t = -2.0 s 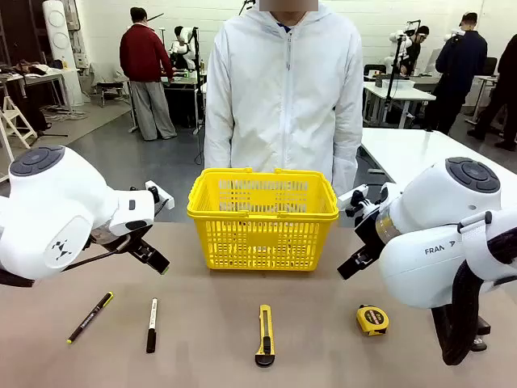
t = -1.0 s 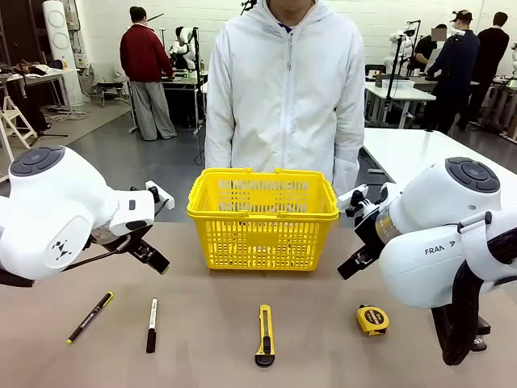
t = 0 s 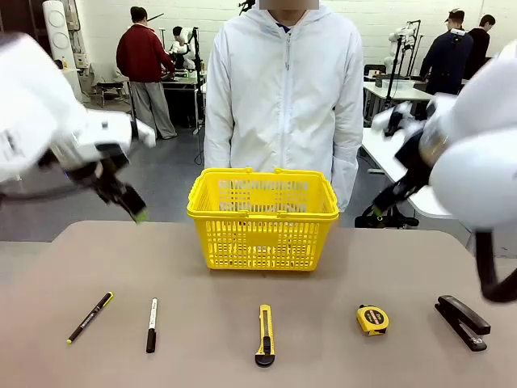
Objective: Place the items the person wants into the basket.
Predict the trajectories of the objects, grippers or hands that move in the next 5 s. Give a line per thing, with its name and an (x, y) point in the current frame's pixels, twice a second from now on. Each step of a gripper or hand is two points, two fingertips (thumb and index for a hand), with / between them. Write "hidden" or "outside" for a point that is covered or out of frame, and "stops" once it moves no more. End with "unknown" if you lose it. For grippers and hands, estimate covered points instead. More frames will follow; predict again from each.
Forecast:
hand on the right: outside outside outside outside outside (339, 205)/(338, 215) (403, 226)/(442, 246) (402, 231)/(439, 257) stops
robot's left gripper: (139, 217)/(112, 199) (125, 150)/(94, 132) (123, 160)/(98, 143) (11, 133)/(22, 128) outside stops
robot's right gripper: (411, 189)/(378, 208) (424, 128)/(384, 149) (425, 131)/(389, 149) (512, 134)/(514, 135) outside outside outside outside outside (496, 244)/(458, 239) (504, 265)/(465, 264)

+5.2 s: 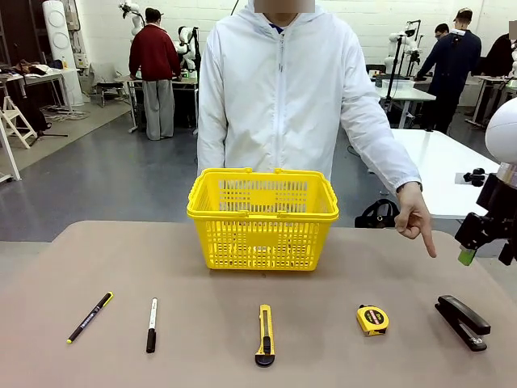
black stapler: (463, 323) (463, 323) (463, 323) (463, 323) (463, 299) (463, 241) (407, 207) (315, 189) (287, 186) (285, 188) (282, 196)
hand on the right: (399, 230)/(435, 257) (397, 230)/(431, 256) (368, 226)/(388, 245) (328, 220)/(331, 228) outside outside outside outside outside outside outside
robot's right gripper: (504, 265)/(465, 264) (499, 277)/(460, 277) (483, 312)/(446, 312) (464, 322)/(463, 322) (467, 322)/(462, 322) (472, 277)/(460, 279) (443, 162)/(432, 165) (317, 179)/(310, 183) (294, 182)/(288, 186) (291, 183)/(285, 187) (285, 191)/(282, 196)

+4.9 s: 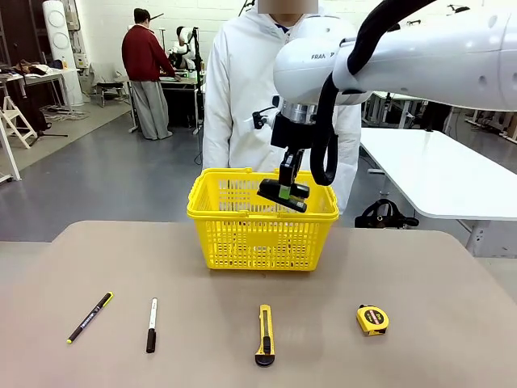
black stapler: (284, 195) (278, 203) (276, 221) (276, 241) (274, 246) stops
robot's right gripper: (287, 192)/(283, 197) (281, 202)/(279, 207) (280, 206)/(276, 220) (278, 203)/(275, 215) (279, 199)/(275, 214) (313, 146)/(302, 162) (422, 185)/(403, 204) (430, 210)/(409, 229) (442, 199)/(420, 217) outside outside

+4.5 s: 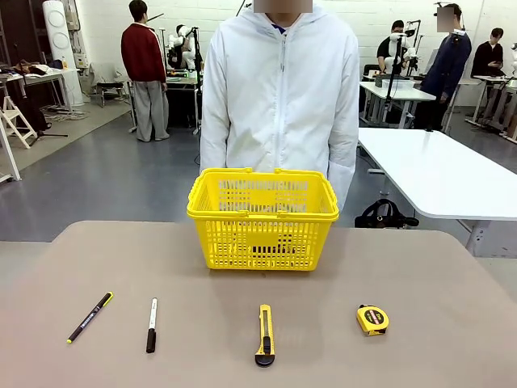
hand on the left: outside outside outside outside (176, 233)/(160, 256) (180, 248)/(160, 279) stops
robot's left gripper: outside outside outside outside outside outside outside (98, 205)/(75, 185) (144, 250)/(106, 237) (149, 250)/(109, 238) (148, 256)/(108, 244)

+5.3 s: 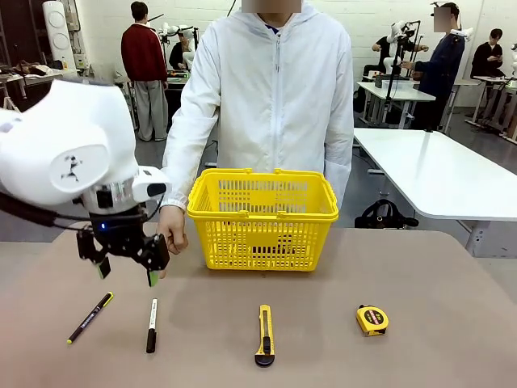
white marker with black cap: (153, 326) (153, 326) (153, 326) (153, 326) (153, 326) (153, 326) (153, 326) (139, 300) (122, 267) (105, 234) (118, 215)
robot's left gripper: (151, 281)/(107, 273) (160, 310)/(114, 308) (169, 326)/(125, 327) (174, 332)/(131, 332) (177, 331)/(134, 331) (177, 332)/(134, 332) (160, 340)/(148, 340) (161, 339)/(150, 339) (159, 338)/(151, 338) (113, 257)/(103, 257) (112, 227)/(103, 226)

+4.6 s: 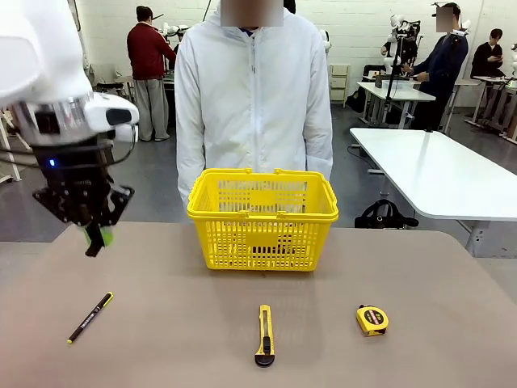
white marker with black cap: (102, 228) (122, 212) (142, 196) (169, 184) (227, 187) (249, 194) (247, 202) (246, 209) (245, 222) (245, 255) (245, 255)
robot's left gripper: (106, 243)/(97, 243) (112, 227)/(103, 226) (113, 227)/(104, 226) (168, 187)/(163, 184) (230, 187)/(227, 183) (236, 207)/(234, 203) (236, 207)/(234, 204) (238, 209)/(236, 206) (241, 215)/(232, 201) (243, 215)/(233, 199) (244, 214)/(232, 196)

